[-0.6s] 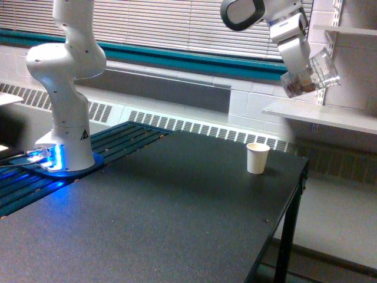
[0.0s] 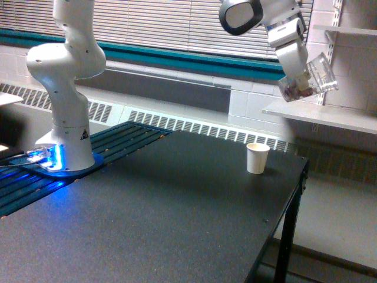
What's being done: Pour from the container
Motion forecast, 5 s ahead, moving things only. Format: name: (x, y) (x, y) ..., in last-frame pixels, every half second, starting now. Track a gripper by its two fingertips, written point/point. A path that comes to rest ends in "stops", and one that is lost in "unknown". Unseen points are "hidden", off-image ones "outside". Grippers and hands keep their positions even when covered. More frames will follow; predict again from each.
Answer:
clear plastic container: (307, 80) (293, 86) (279, 93) (265, 101) (256, 112) (249, 121) (243, 128) (241, 132) stops
small reddish-brown pieces: (298, 93) (284, 97) (271, 102) (258, 108) (248, 119) (240, 127) (235, 134) (234, 138) (235, 138) stops
gripper: (306, 86)/(306, 85) (295, 89)/(295, 88) (278, 94)/(278, 93) (263, 104)/(262, 104) (255, 114)/(254, 114) (247, 123)/(246, 123) (241, 130)/(240, 130) (239, 135)/(238, 134) stops

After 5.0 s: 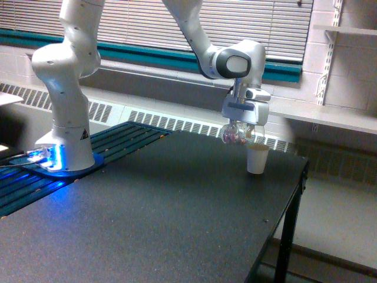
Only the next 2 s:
small reddish-brown pieces: (238, 139) (246, 142) (255, 146) (258, 150) hidden

